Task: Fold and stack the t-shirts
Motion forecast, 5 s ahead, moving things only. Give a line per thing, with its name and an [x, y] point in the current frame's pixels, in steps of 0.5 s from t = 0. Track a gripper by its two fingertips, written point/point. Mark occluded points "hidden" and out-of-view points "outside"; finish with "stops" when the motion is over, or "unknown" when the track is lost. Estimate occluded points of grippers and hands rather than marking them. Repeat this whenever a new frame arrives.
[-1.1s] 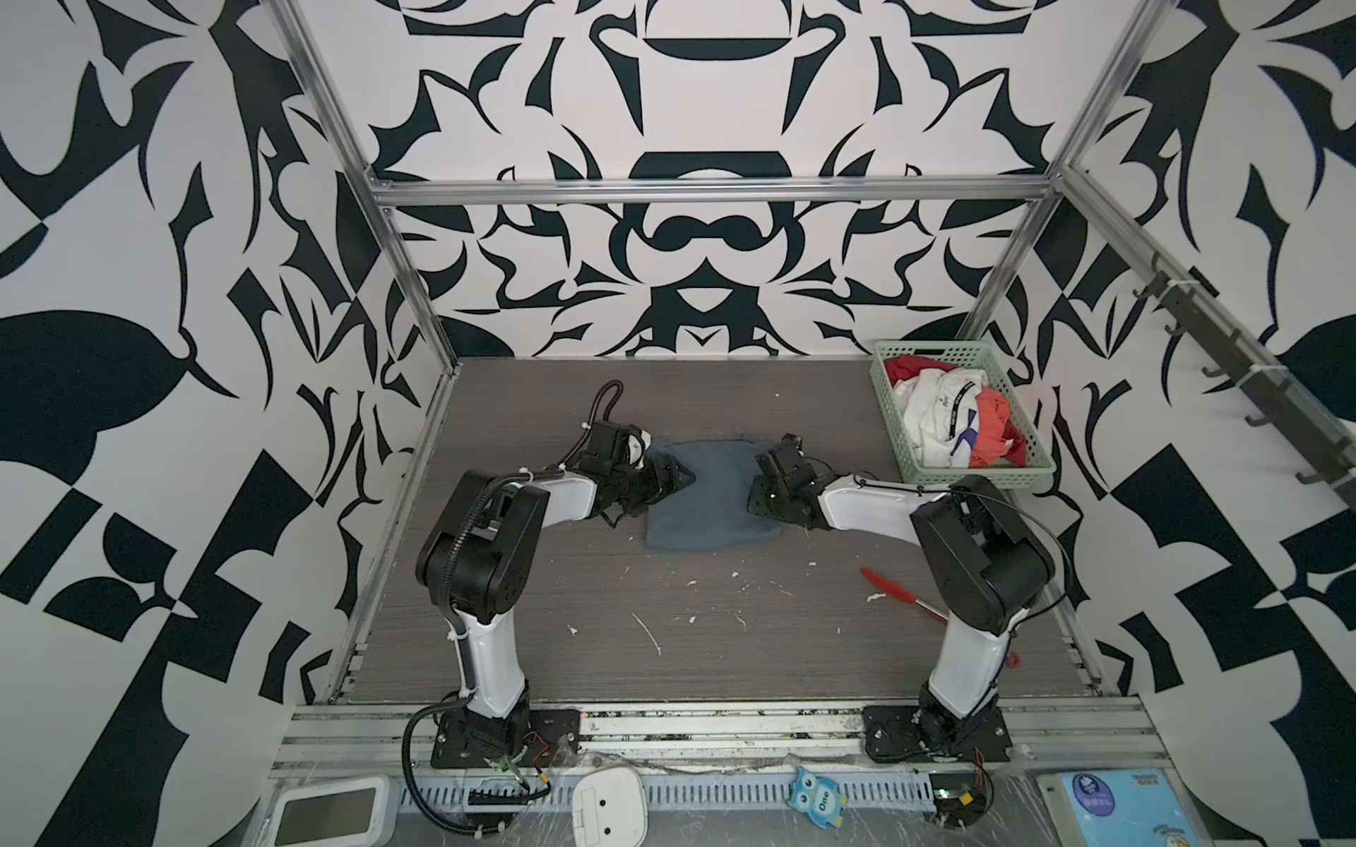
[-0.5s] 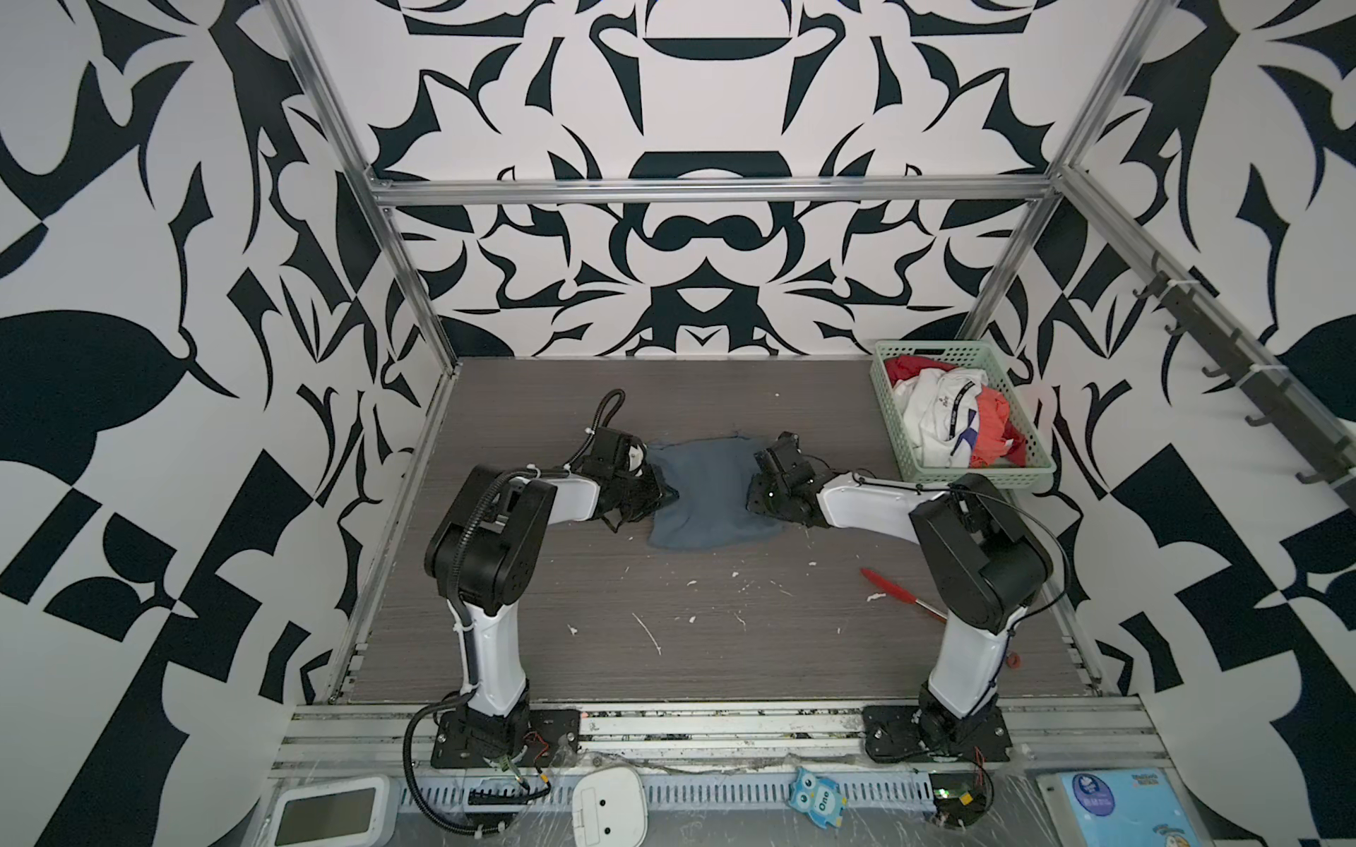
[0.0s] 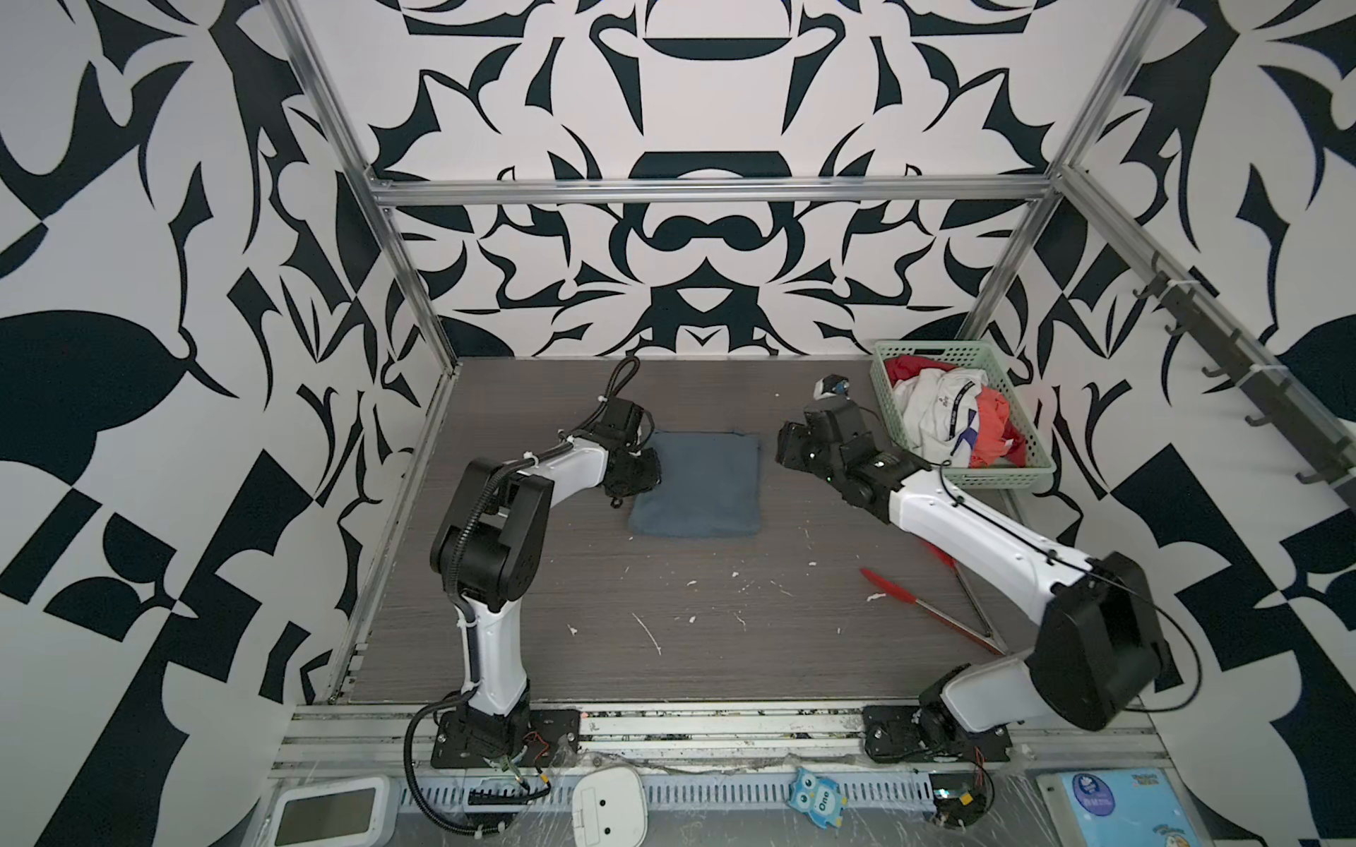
folded blue-grey t-shirt: [699, 485] [604, 454] [509, 423] [494, 415] stops
robot's left gripper: [650, 482]/[653, 481] [546, 446]/[549, 445] [464, 425]/[467, 425] [450, 411]/[453, 411] [452, 418]/[457, 417] [411, 417]/[460, 402] [423, 386]/[467, 358] [472, 462]/[521, 439] [473, 497]/[523, 479] stops
robot's right gripper: [779, 436]/[809, 442] [807, 448]/[840, 455] [824, 445]/[859, 453] [820, 447]/[855, 455] [824, 446]/[860, 454] [842, 456]/[878, 467] [835, 445]/[890, 455] [894, 459]/[956, 471] [900, 496]/[957, 506] [881, 493]/[930, 495] [859, 491]/[912, 492]

